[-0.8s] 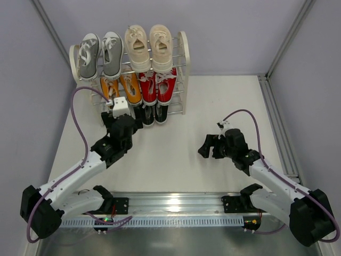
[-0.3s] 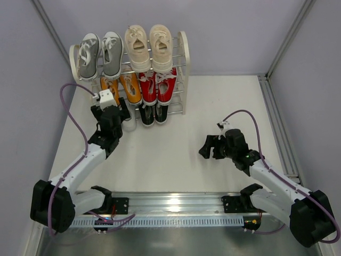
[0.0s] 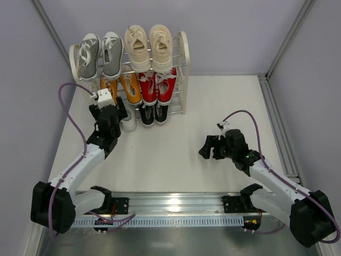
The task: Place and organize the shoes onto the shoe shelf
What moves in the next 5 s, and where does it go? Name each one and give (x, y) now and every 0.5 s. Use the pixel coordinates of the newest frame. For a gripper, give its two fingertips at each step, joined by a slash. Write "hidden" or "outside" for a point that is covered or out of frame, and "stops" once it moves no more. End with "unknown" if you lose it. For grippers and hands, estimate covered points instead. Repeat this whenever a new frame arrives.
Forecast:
orange sneaker: (109, 89) (106, 90) (105, 91) (104, 91) (104, 91) (101, 93) stops
orange sneaker: (130, 86) (130, 86) (130, 86) (130, 86) (129, 86) (124, 88) (120, 90) (119, 91) stops
robot's left gripper: (101, 110)/(118, 105) (92, 112)/(109, 105) (119, 117)/(138, 113) (127, 108)/(146, 105) (123, 100)/(137, 97) (121, 101)/(131, 99) (113, 102)/(124, 100) (103, 109)/(121, 103) (120, 107)/(136, 104) (138, 99)/(138, 99) (147, 96)/(147, 96)

